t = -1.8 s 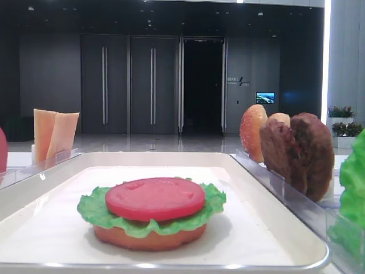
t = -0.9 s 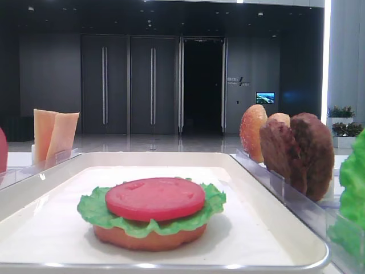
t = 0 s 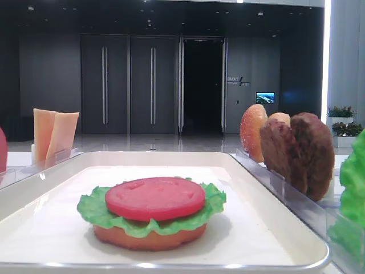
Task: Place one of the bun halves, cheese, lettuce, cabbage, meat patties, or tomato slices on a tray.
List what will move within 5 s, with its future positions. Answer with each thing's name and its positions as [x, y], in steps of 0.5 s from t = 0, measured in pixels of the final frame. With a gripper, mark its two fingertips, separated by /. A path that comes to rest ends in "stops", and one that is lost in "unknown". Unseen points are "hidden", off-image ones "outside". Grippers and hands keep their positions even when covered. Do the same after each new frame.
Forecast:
brown meat patty: [283, 156] [283, 156] [283, 156] [283, 156] [283, 156] [283, 156] [283, 156] [283, 156] [283, 156] [284, 156] [292, 157]
robot's right gripper: outside outside outside outside [322, 39]/[364, 42] [273, 67]/[315, 71] [261, 79]/[302, 83] [251, 104]/[293, 108] [253, 120]/[295, 123] [257, 138]/[296, 139] [284, 138]/[298, 137]

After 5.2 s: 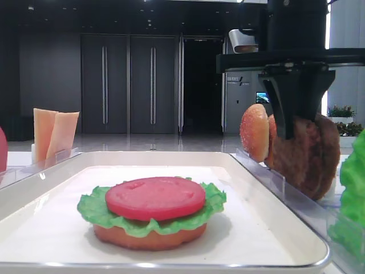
brown meat patty: [298, 157] [300, 151] [282, 117] [256, 80] [220, 51] [147, 48] [115, 74] [140, 103] [149, 125] [145, 139] [141, 154]
robot's right gripper: [290, 138]/[302, 137] [291, 136]/[304, 135] [272, 109]/[284, 109] [258, 35]/[271, 38] [226, 35]/[239, 43] [160, 26]/[174, 37] [130, 50]/[144, 62] [137, 73]/[150, 84] [164, 86]/[176, 97] [152, 118]/[165, 129] [153, 128]/[165, 139]

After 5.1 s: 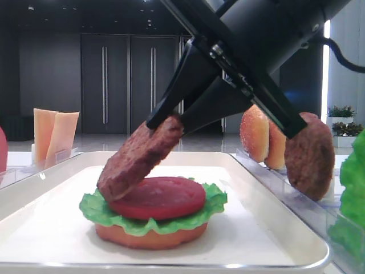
brown meat patty: [140, 158] [141, 158] [145, 164] [151, 174] [155, 184] stops
robot's right gripper: [155, 129]/[167, 139] [156, 131]/[169, 141] [147, 123]/[181, 150] [162, 128]/[196, 154] [177, 106]/[211, 129] [213, 80]/[247, 96] [293, 66]/[326, 76] outside outside outside outside

